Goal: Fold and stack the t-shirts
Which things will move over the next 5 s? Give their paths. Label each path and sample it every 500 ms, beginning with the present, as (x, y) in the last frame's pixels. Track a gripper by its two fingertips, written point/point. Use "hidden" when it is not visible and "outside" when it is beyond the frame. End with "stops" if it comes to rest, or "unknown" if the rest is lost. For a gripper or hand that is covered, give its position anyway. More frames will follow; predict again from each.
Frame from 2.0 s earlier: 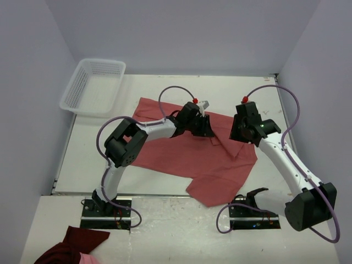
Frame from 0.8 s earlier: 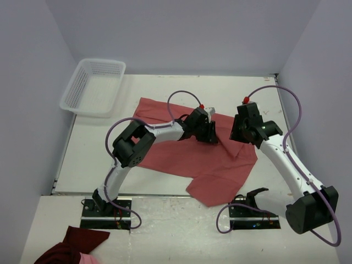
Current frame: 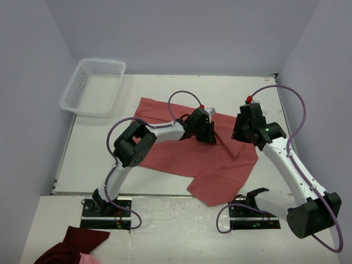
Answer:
robot's left gripper: (213, 142)/(216, 143) (215, 142)/(216, 142) (213, 143)/(213, 143) (211, 141)/(211, 141) (207, 142)/(207, 142) (204, 137)/(204, 137) (197, 147)/(204, 149) (182, 109)/(191, 110) (159, 103)/(167, 102) (156, 99)/(163, 98) (150, 102)/(158, 100)
robot's right gripper: (234, 135)/(239, 136) (234, 135)/(239, 136) (234, 135)/(239, 136) (233, 135)/(239, 137) (233, 136)/(239, 137) (233, 136)/(239, 138) (234, 135)/(241, 136) (249, 124)/(255, 127) (252, 121)/(258, 124) (254, 124)/(261, 128) (258, 122)/(258, 122)

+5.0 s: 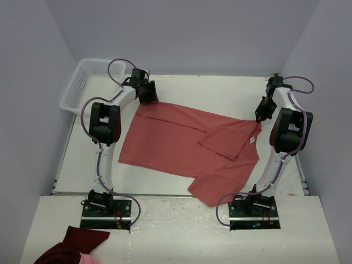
salmon-red t-shirt: (191, 148) (192, 144) (192, 138) (191, 134) stops
robot's left gripper: (151, 102)/(158, 101) (144, 101)/(151, 99) (138, 98)/(146, 96) (136, 95)/(143, 93) (132, 90)/(146, 86) (190, 96)/(200, 99) (205, 161)/(211, 166) (210, 172)/(218, 181) (220, 175)/(228, 185) (222, 180)/(228, 188) (225, 180)/(225, 180)
robot's right gripper: (258, 122)/(258, 122) (259, 115)/(259, 115) (257, 105)/(257, 105) (253, 98)/(253, 98) (247, 87)/(258, 90) (247, 88)/(263, 92) (257, 112)/(274, 117) (256, 116)/(273, 122) stops

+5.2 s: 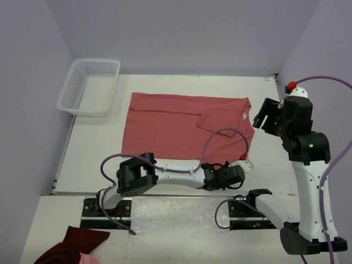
robot's left gripper: (225, 176)/(225, 176) (220, 143)/(220, 143) (194, 123)/(207, 132) (176, 117)/(189, 123) (169, 128)/(181, 134) (166, 127)/(179, 132) (164, 127)/(177, 132) (161, 127)/(175, 132) (147, 133)/(158, 133) (136, 151)/(144, 149) (121, 153)/(129, 151)
robot's right gripper: (256, 118)/(273, 123) (254, 118)/(271, 123) (229, 126)/(241, 129) (216, 139)/(222, 141) (214, 141)/(221, 143) (211, 141)/(218, 143) (213, 142)/(216, 143) (213, 142)/(213, 142) (218, 132)/(218, 132) (221, 134)/(221, 134) (221, 134)/(221, 134)

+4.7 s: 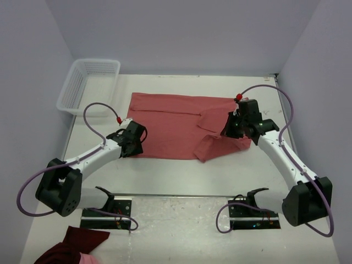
salmon-red t-shirt: (187, 127) (187, 127) (187, 127) (187, 127) (187, 127) (188, 124) (189, 120) (189, 118) (189, 117) stops
robot's left gripper: (130, 153)/(138, 151) (118, 153)/(126, 150) (119, 155)/(126, 153) (124, 155)/(125, 155) (125, 150)/(125, 150) (123, 148)/(123, 148) (124, 132)/(124, 132) (127, 116)/(127, 116) (129, 107)/(129, 107) (127, 107)/(127, 107) (131, 104)/(131, 104)
robot's right gripper: (221, 134)/(221, 134) (221, 134)/(221, 134) (221, 134)/(221, 134) (221, 134)/(221, 134) (240, 131)/(240, 131) (256, 137)/(256, 137) (261, 128)/(261, 128) (256, 112)/(256, 112) (251, 108)/(251, 108) (249, 105)/(249, 105) (246, 104)/(246, 104)

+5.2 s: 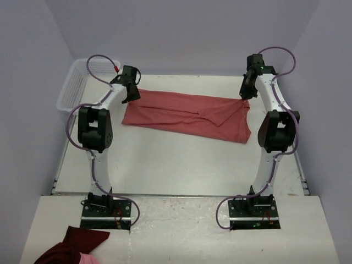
salmon-red t-shirt: (187, 114) (187, 114) (187, 114) (187, 114) (187, 114) (183, 121) (178, 133) (177, 138) stops
robot's left gripper: (127, 102)/(135, 99) (126, 91)/(143, 85) (143, 106)/(158, 103) (158, 113)/(158, 113) (154, 121)/(154, 121) (148, 130)/(148, 130) (143, 143)/(143, 143) (136, 144)/(136, 144) (140, 137)/(140, 137) stops
robot's right gripper: (244, 99)/(244, 99) (235, 91)/(247, 95) (221, 112)/(227, 114) (219, 126)/(219, 126) (217, 130)/(217, 130) (216, 135)/(216, 135) (214, 153)/(214, 153) (214, 149)/(220, 150) (208, 150)/(214, 151) (208, 150)/(212, 150) (208, 146)/(208, 146)

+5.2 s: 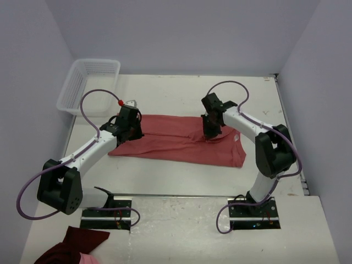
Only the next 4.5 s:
salmon-red t-shirt: (177, 139) (177, 139) (177, 139) (177, 139) (180, 132) (158, 120) (147, 119) (147, 119) (148, 119) (164, 119)
robot's left gripper: (141, 134)/(141, 134) (142, 135)/(142, 135) (178, 131)/(178, 131) (215, 144)/(215, 144) (224, 134)/(224, 134) (182, 97)/(182, 97) (185, 77)/(185, 78) (135, 132)/(135, 132) (137, 145)/(137, 145) (156, 142)/(156, 142)
robot's right gripper: (206, 139)/(206, 139) (194, 120)/(212, 118) (214, 145)/(214, 145) (224, 145)/(224, 145) (223, 152)/(223, 152) (214, 157)/(214, 157) (201, 161)/(201, 161) (197, 158)/(197, 158) (199, 156)/(199, 156) (205, 155)/(205, 155)

